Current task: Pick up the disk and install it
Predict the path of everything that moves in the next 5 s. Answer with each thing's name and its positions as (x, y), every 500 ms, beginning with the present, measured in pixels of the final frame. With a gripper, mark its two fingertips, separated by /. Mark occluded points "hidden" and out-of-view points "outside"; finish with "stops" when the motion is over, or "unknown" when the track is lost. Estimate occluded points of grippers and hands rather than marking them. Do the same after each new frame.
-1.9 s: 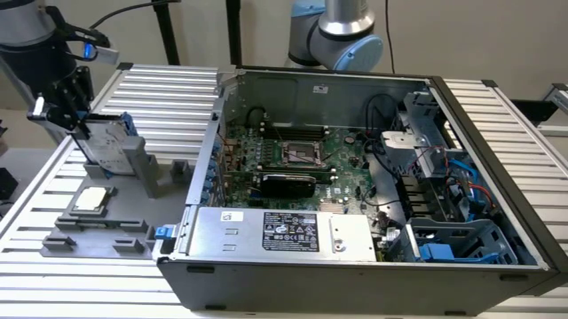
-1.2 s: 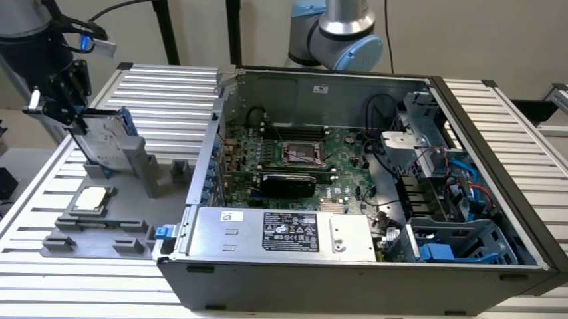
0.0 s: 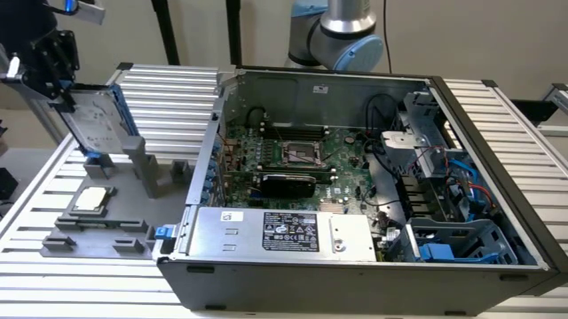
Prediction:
hard disk in blue caddy: (102, 123) (98, 113) (94, 100) (97, 87) (102, 75) (110, 62) (121, 55) (132, 50) (146, 47) (161, 46) (177, 47)
gripper: (73, 109)/(73, 109) (67, 97)/(67, 97) (64, 84)/(64, 84) (68, 70)/(68, 70) (81, 55)/(81, 55) (93, 42)/(93, 42) (107, 33)/(107, 33) (122, 26)/(122, 26) (140, 21)/(140, 21) (159, 20)/(159, 20) (179, 22)/(179, 22)

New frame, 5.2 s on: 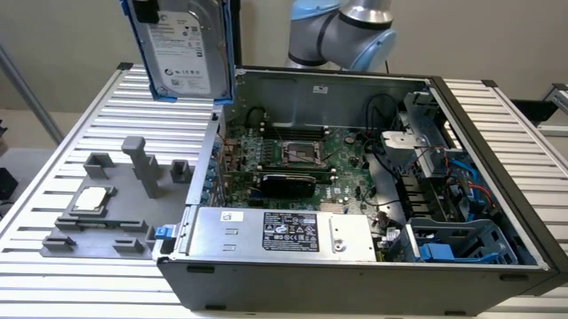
hard disk in blue caddy: (184, 48) (201, 51) (220, 54) (239, 58) (260, 60) (280, 63) (301, 66) (323, 69) (346, 71) (369, 73) (391, 78)
gripper: (187, 23)/(187, 23) (208, 28)/(208, 28) (230, 33)/(230, 33) (252, 37)/(252, 37) (274, 41)/(274, 41) (296, 45)/(296, 45) (319, 49)/(319, 49) (341, 53)/(341, 53) (364, 57)/(364, 57) (387, 61)/(387, 61) (410, 67)/(410, 67)

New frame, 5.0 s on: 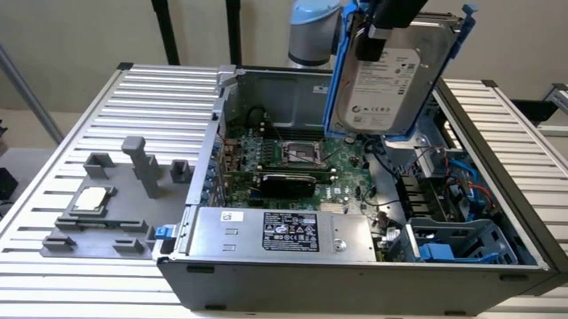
hard disk in blue caddy: (391, 78) (411, 85) (430, 95) (448, 106) (466, 120) (482, 134) (499, 146) (513, 157) (517, 161) stops
gripper: (410, 67)/(410, 67) (432, 74)/(432, 74) (450, 85)/(450, 85) (467, 98)/(467, 98) (484, 113)/(484, 113) (502, 127)/(502, 127) (524, 139)/(524, 139) (543, 150)/(543, 150) stops

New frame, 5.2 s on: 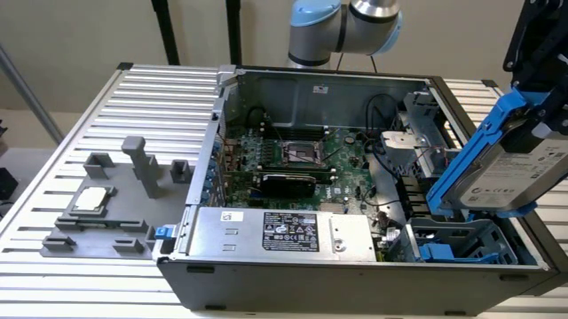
hard disk in blue caddy: (517, 161) (513, 167) (509, 172) (506, 178) (501, 186) (496, 191) (494, 195) (491, 197) (489, 198) (486, 198) (483, 199)
gripper: (545, 152)/(545, 152) (544, 153)/(544, 153) (538, 160)/(538, 160) (535, 170)/(535, 170) (531, 178)/(531, 178) (525, 184)/(525, 184) (521, 188)/(521, 188) (518, 190)/(518, 190) (515, 192)/(515, 192) (511, 194)/(511, 194) (510, 193)/(510, 193)

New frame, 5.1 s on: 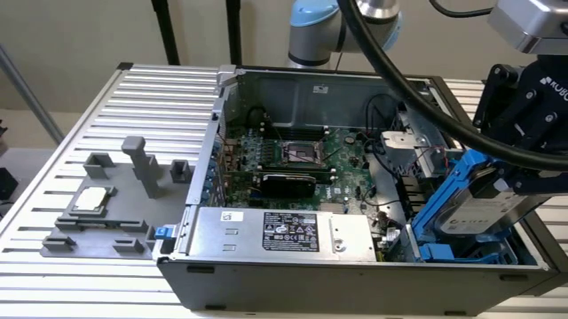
hard disk in blue caddy: (483, 199) (483, 200) (483, 201) (483, 202) (481, 205) (478, 208) (476, 212) stops
gripper: (510, 193)/(510, 193) (509, 193)/(509, 193) (511, 195)/(511, 195) (511, 197)/(511, 197) (509, 199)/(509, 199) (507, 200)/(507, 200) (504, 202)/(504, 202) stops

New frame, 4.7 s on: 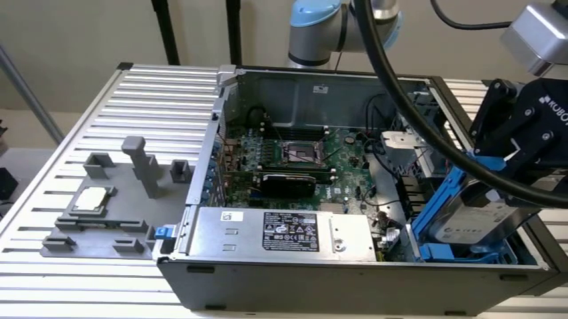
gripper: (500, 200)/(500, 200) (501, 199)/(501, 199) (499, 197)/(499, 197) (498, 197)/(498, 197) (497, 200)/(497, 200) (497, 200)/(497, 200) (496, 199)/(496, 199) (496, 199)/(496, 199) (496, 199)/(496, 199) (496, 199)/(496, 199) (492, 183)/(510, 212)

